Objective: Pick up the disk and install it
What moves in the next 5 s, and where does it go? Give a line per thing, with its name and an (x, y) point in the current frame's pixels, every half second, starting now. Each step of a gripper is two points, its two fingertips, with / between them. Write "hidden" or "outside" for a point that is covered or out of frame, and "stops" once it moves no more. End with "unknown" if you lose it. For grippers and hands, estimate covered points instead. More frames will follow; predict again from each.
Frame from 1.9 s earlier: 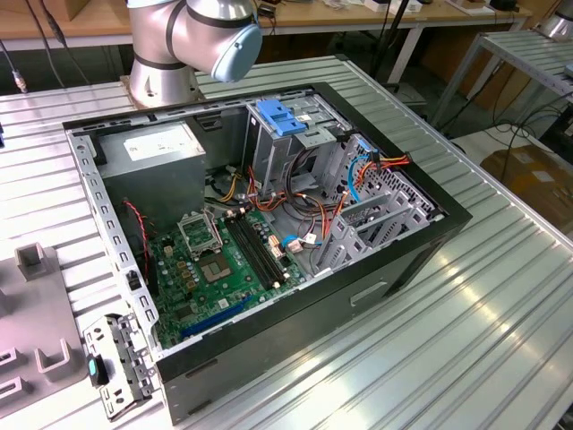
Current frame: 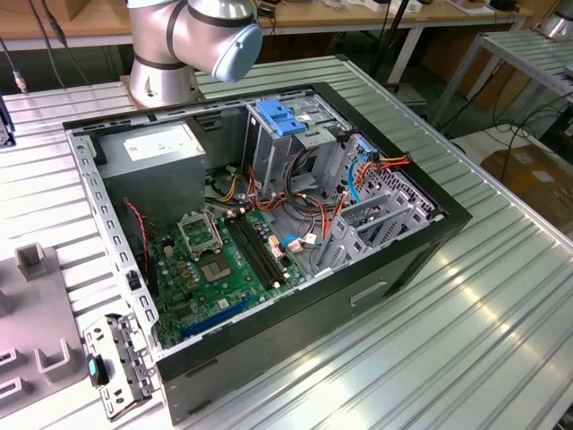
hard disk in blue caddy: (0, 74) (0, 73) (0, 72) (0, 70) (0, 71) (0, 72) (0, 72) (0, 71) (0, 69) (13, 67) (34, 66)

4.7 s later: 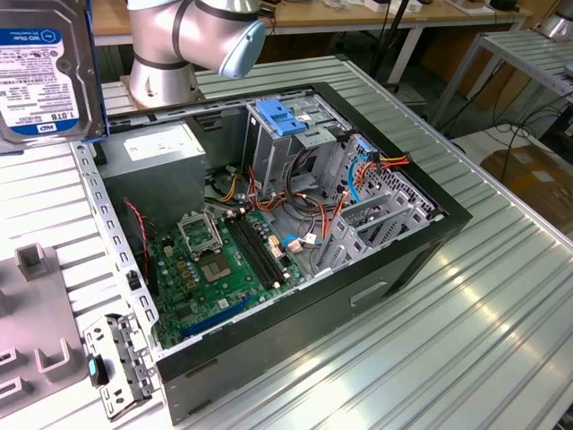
hard disk in blue caddy: (25, 66) (40, 65) (58, 64) (74, 63) (87, 62) (100, 62) (112, 61) (124, 60) (135, 60) (145, 59) (154, 58)
gripper: outside outside outside/(2, 43) (18, 26)/(23, 42) (34, 25)/(40, 41) (50, 24)/(56, 40) (64, 23)/(71, 39) (80, 22)/(87, 38) (93, 22)/(101, 37) (104, 21)/(113, 36) (114, 21)/(123, 36)

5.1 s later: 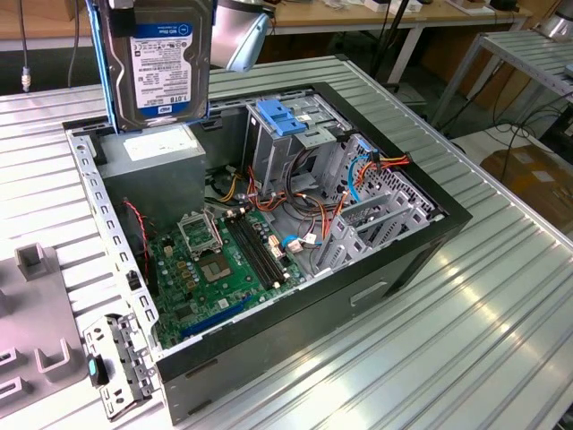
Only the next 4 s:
hard disk in blue caddy: (155, 57) (164, 61) (173, 63) (181, 64) (182, 64) (184, 66) (185, 67) (188, 70) (190, 72)
gripper: (115, 21)/(124, 36) (124, 24)/(133, 38) (134, 29)/(144, 44) (143, 30)/(153, 44) (146, 29)/(156, 44) (146, 30)/(157, 45) (148, 32)/(158, 46) (149, 33)/(159, 48) (150, 35)/(160, 50)

